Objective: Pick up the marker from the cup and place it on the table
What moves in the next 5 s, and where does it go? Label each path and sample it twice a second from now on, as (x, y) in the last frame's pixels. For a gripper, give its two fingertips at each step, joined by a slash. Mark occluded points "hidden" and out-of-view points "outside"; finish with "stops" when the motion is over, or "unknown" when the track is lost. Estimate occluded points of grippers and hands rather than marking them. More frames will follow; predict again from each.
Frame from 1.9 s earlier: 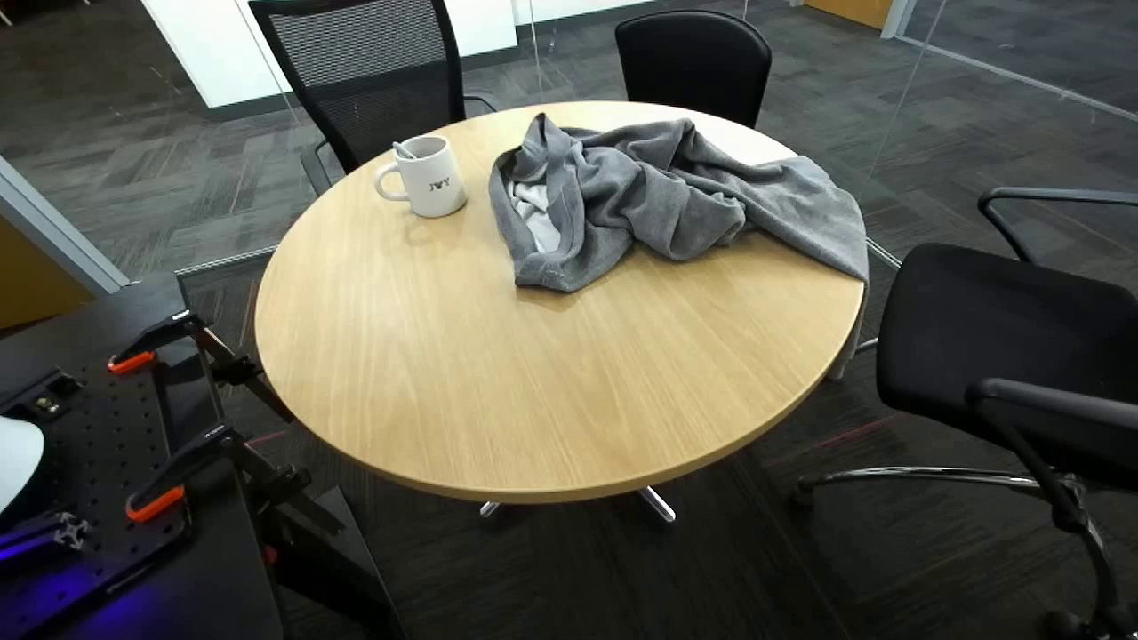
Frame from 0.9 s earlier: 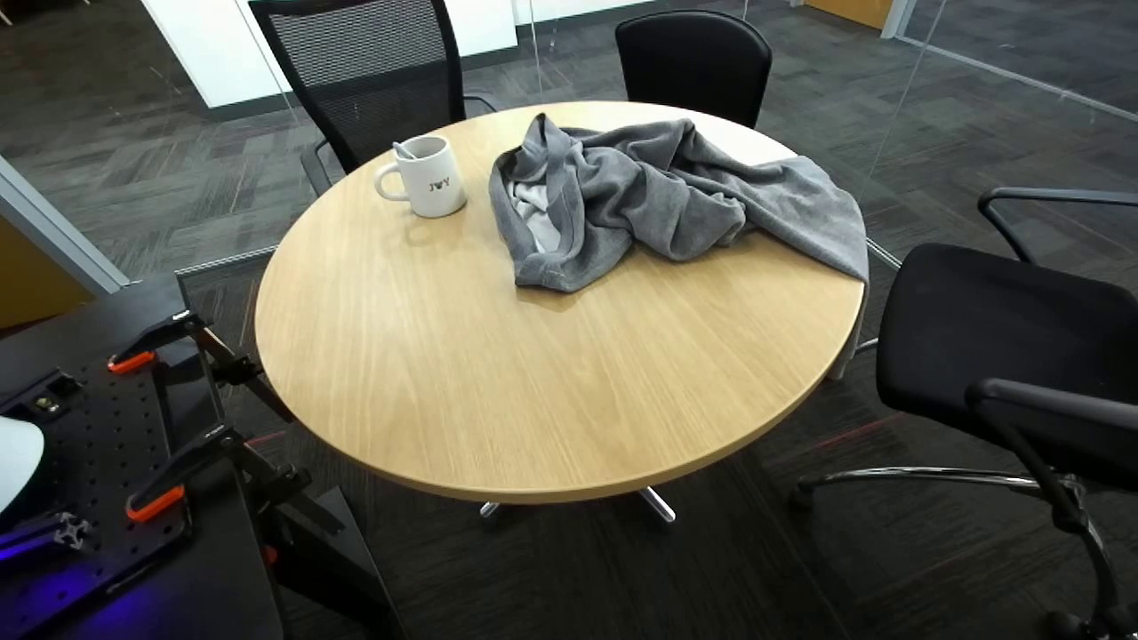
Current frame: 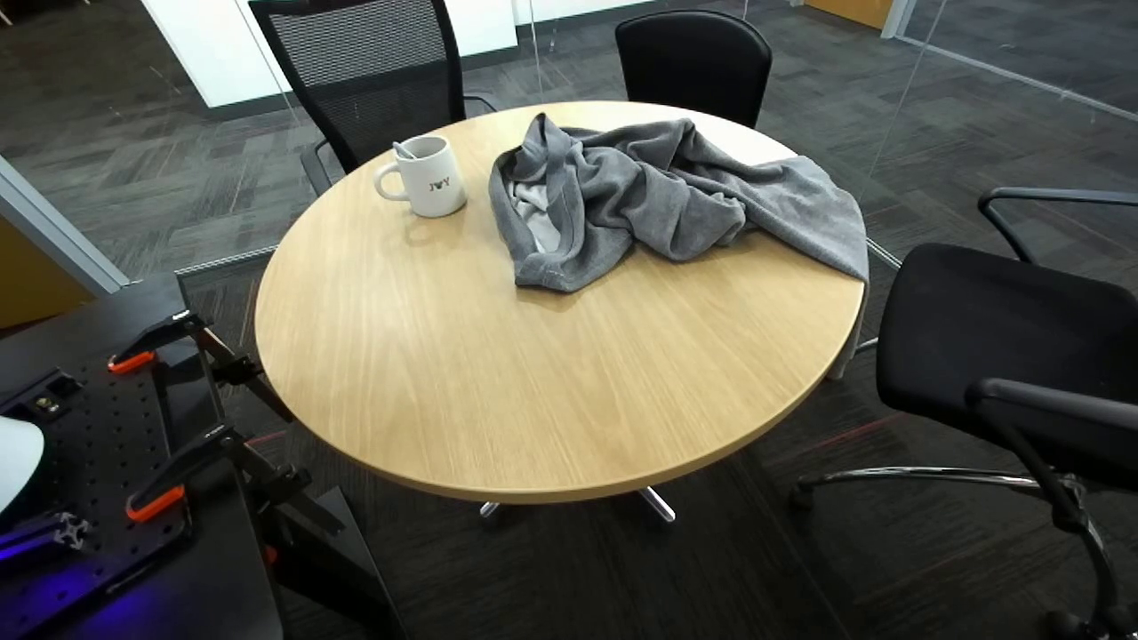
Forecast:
gripper: (324, 8)/outside (330, 56)/(313, 29) (333, 56)/(316, 28) (347, 74)/(335, 46) (350, 94)/(345, 65) (364, 119)/(366, 90) (375, 134)/(379, 112) (394, 138)/(397, 118) (402, 146)/(404, 130) (409, 151)/(410, 138) (416, 152)/(417, 140)

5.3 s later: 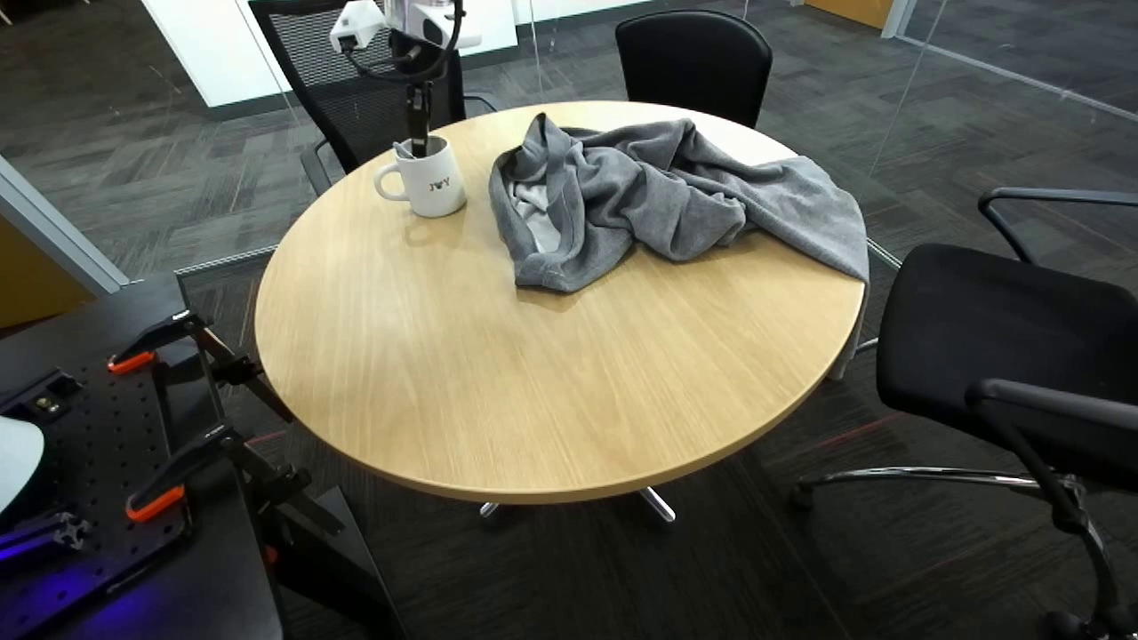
green marker: (425, 171) (426, 171) (427, 171) (428, 165) (425, 146) (409, 121) (387, 104) (370, 111) (371, 152) (392, 194) (417, 222)
gripper: (420, 156)/(421, 144) (421, 162)/(422, 150) (419, 164)/(419, 154) (419, 159)/(419, 155) (417, 142)/(417, 139) (399, 111)/(400, 108) (373, 88)/(375, 84) (350, 100)/(353, 96) (349, 141)/(352, 137) (364, 188)/(368, 183) (389, 221)/(392, 216)

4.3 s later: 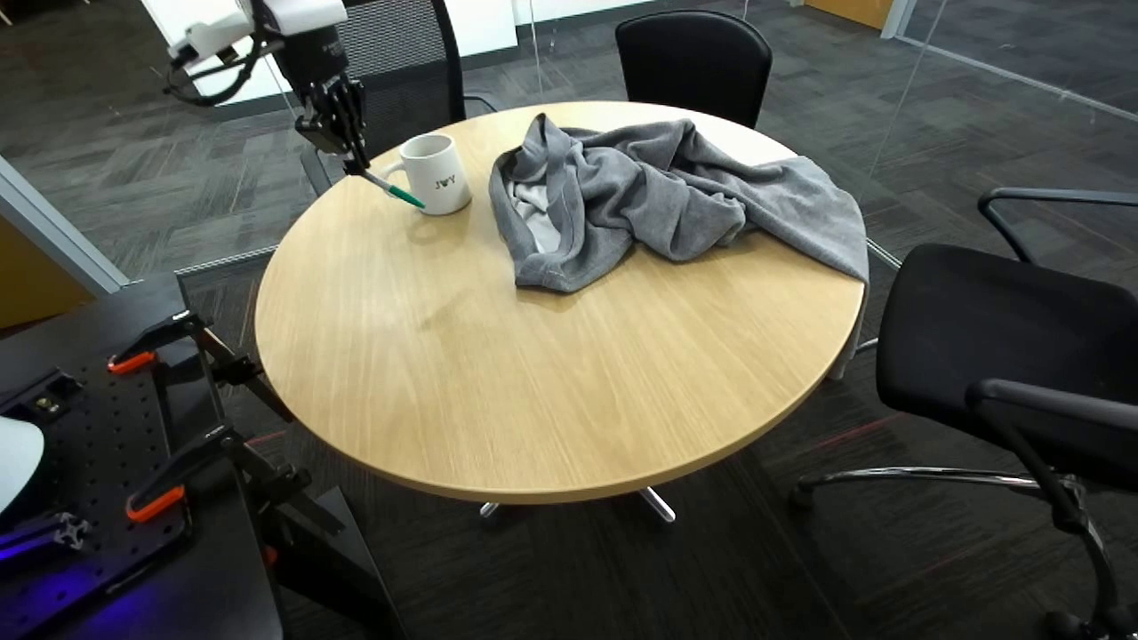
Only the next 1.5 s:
green marker: (384, 185) (409, 212) (431, 237) (434, 245)
gripper: (360, 172)/(363, 168) (377, 213)/(380, 208) (409, 233)/(415, 223) (407, 229)/(421, 202)

